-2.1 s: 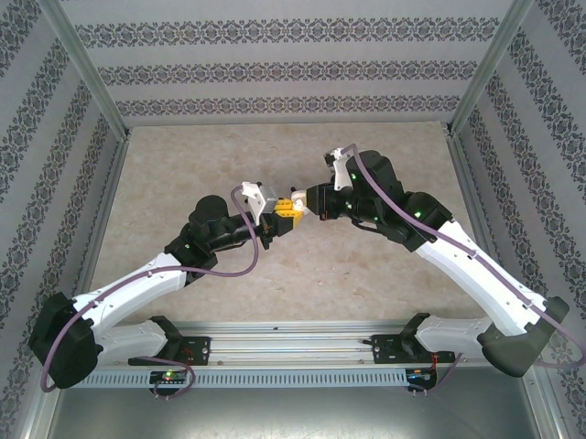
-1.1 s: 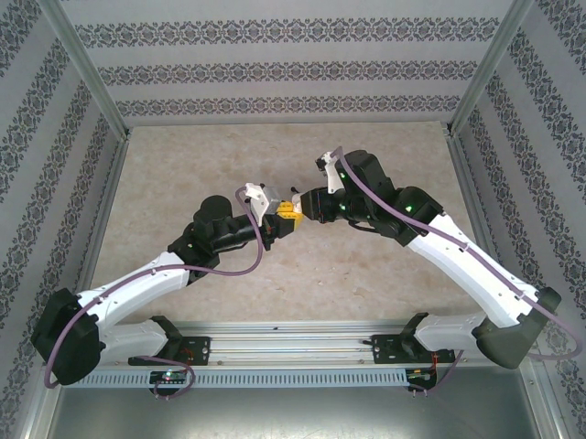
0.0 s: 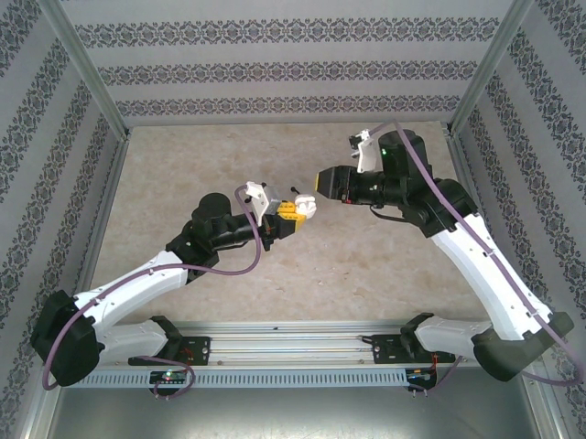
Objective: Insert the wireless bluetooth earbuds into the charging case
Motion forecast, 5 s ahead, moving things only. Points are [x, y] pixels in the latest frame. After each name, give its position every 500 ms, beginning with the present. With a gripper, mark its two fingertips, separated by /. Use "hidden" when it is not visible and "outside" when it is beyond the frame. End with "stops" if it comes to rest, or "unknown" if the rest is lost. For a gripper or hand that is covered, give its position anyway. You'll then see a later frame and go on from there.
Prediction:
white charging case: [305, 206] [309, 208] [312, 210] [312, 207] [310, 201] [279, 186] [250, 182] [232, 202] [218, 213] stops
robot's left gripper: [302, 213]/[303, 214] [306, 215]/[306, 216] [309, 216]/[310, 217] [309, 211]/[309, 212] [307, 206]/[308, 207] [279, 190]/[280, 190] [249, 184]/[250, 184] [223, 198]/[224, 198] [218, 215]/[219, 214] [208, 216]/[219, 213] [203, 208]/[217, 205]
robot's right gripper: [315, 182]/[326, 185] [308, 186]/[315, 189] [307, 194]/[313, 197] [320, 200]/[326, 202] [327, 200]/[333, 202] [318, 212]/[328, 214] [299, 209]/[309, 211] [278, 200]/[288, 202] [298, 182]/[312, 183] [323, 158]/[343, 157] [333, 160]/[356, 160]

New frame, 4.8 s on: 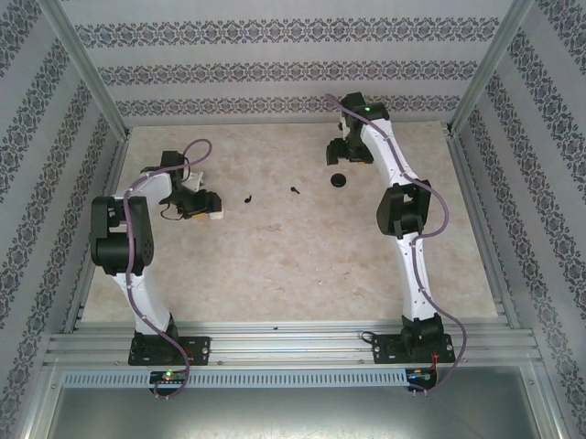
round black charging case: [338, 180] [338, 181] [335, 185] [329, 199] [323, 212] [318, 225] [312, 231] stops
robot's left gripper: [204, 214]/[218, 210] [203, 206]/[216, 203] [203, 205]/[216, 202] [203, 207]/[215, 205] [216, 222]/[225, 220] [239, 231]/[249, 231] [237, 244]/[247, 244] [239, 242]/[249, 242] stops
robot's right gripper: [334, 164]/[357, 163] [329, 165]/[346, 167] [328, 173]/[342, 176] [322, 198]/[336, 200] [311, 224]/[329, 229] [309, 238]/[330, 243] [302, 232]/[324, 238] [295, 223]/[317, 226] [298, 223]/[321, 226] [298, 229]/[320, 233] [301, 228]/[317, 231]

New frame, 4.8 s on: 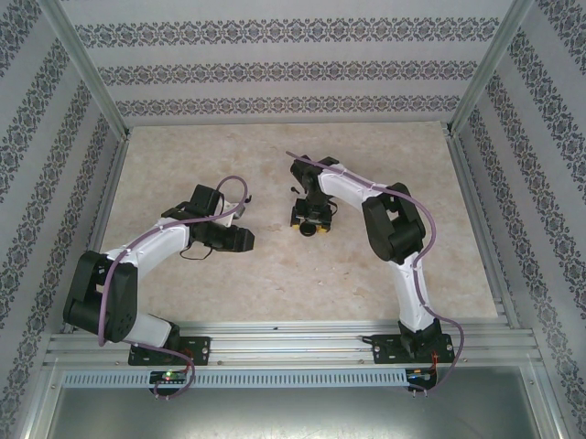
round black charging case: [308, 229] [308, 231] [306, 210] [306, 204] [307, 203] [309, 199] [309, 195] [311, 191] [313, 186] [313, 183] [308, 185]
robot's left gripper: [242, 244]/[253, 245] [242, 243]/[253, 244] [265, 229]/[274, 238] [291, 201]/[299, 210] [303, 200]/[309, 206] [308, 199]/[309, 201] [306, 195]/[307, 196] [306, 193]/[307, 194] [311, 187]/[312, 188] [313, 184]/[313, 185] [308, 181]/[309, 183]
robot's right gripper: [299, 228]/[318, 231] [301, 229]/[315, 231] [299, 205]/[313, 210] [302, 197]/[315, 203] [301, 199]/[313, 206] [302, 195]/[315, 204] [297, 187]/[314, 199] [321, 176]/[330, 185] [319, 178]/[325, 186] [316, 176]/[320, 182] [314, 178]/[316, 180]

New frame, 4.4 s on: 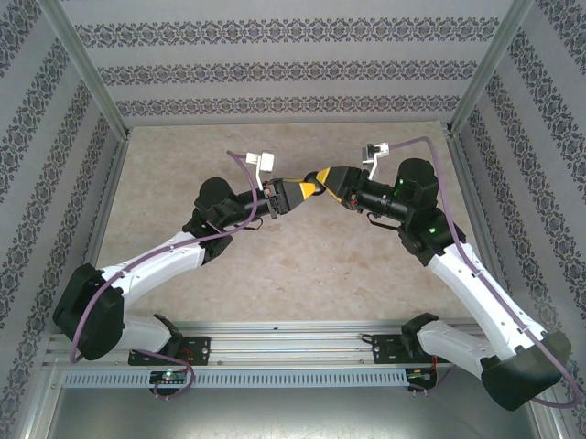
round black charging case: [314, 183] [309, 185] [304, 187] [298, 189] [292, 193] [288, 194] [281, 196] [260, 201] [241, 210] [233, 218] [232, 220]
robot's left gripper: [312, 184]/[312, 184] [310, 182]/[311, 182] [281, 172]/[283, 179] [289, 193]/[290, 202] [289, 198]/[290, 200] [289, 199]/[290, 200] [286, 199]/[287, 201] [260, 203]/[261, 206] [238, 216]/[240, 218] [233, 220]/[235, 221] [233, 225]/[235, 226]
robot's right gripper: [317, 176]/[321, 182] [314, 176]/[316, 179] [311, 178]/[314, 179] [294, 186]/[296, 186] [288, 190]/[291, 189] [290, 185]/[295, 185] [295, 178]/[302, 180] [302, 179]/[315, 186] [280, 197]/[292, 203] [235, 181]/[249, 183] [237, 192]/[250, 190]

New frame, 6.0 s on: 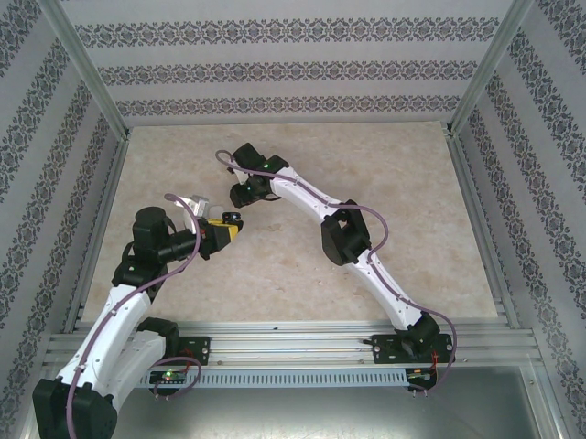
round black charging case: [232, 222] [232, 224] [232, 224] [232, 224] [232, 224] [232, 227] [232, 227] [235, 225] [248, 220] [266, 214] [273, 209]
black earbud: hidden hidden hidden hidden [267, 216] [267, 217] [269, 217] [280, 217] hidden hidden hidden
robot's left gripper: [233, 226]/[235, 227] [233, 228]/[235, 229] [232, 228]/[234, 229] [232, 228]/[234, 229] [232, 228]/[234, 229] [233, 231]/[234, 232] [233, 231]/[234, 232] [235, 231]/[236, 232] [253, 226]/[254, 228] [268, 219]/[269, 221] [273, 215]/[274, 218]
robot's right gripper: [239, 201]/[248, 197] [242, 203]/[252, 198] [256, 215]/[265, 211] [268, 230]/[280, 228] [262, 203]/[273, 203] [262, 214]/[273, 213] [263, 215]/[271, 214] [272, 221]/[275, 221] [292, 204]/[296, 204] [308, 183]/[312, 183] [286, 178]/[290, 177]

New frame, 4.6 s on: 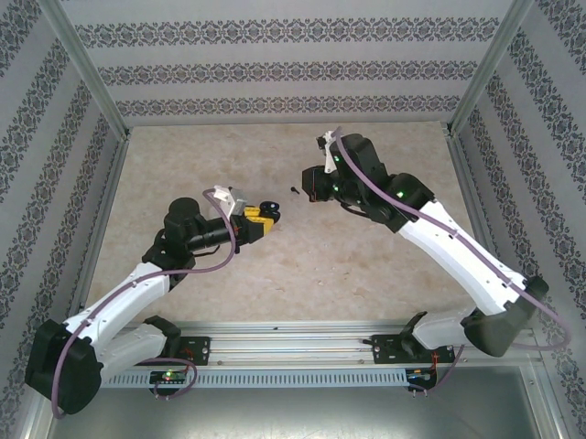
robot's left gripper: [269, 216]/[271, 219] [275, 213]/[276, 215] [277, 207]/[279, 209] [278, 206]/[279, 208] [277, 206]/[278, 208] [277, 206]/[278, 209] [277, 206]/[278, 209] [276, 205]/[277, 208] [275, 208]/[276, 210] [270, 209]/[271, 211] [259, 204]/[261, 206]
robot's right gripper: [305, 178]/[309, 177] [283, 183]/[286, 182] [277, 188]/[280, 186] [272, 191]/[275, 189] [271, 192]/[274, 191] [273, 196]/[276, 194] [270, 201]/[277, 198] [266, 201]/[280, 195] [264, 190]/[279, 184] [287, 176]/[303, 176] [287, 168]/[302, 167]

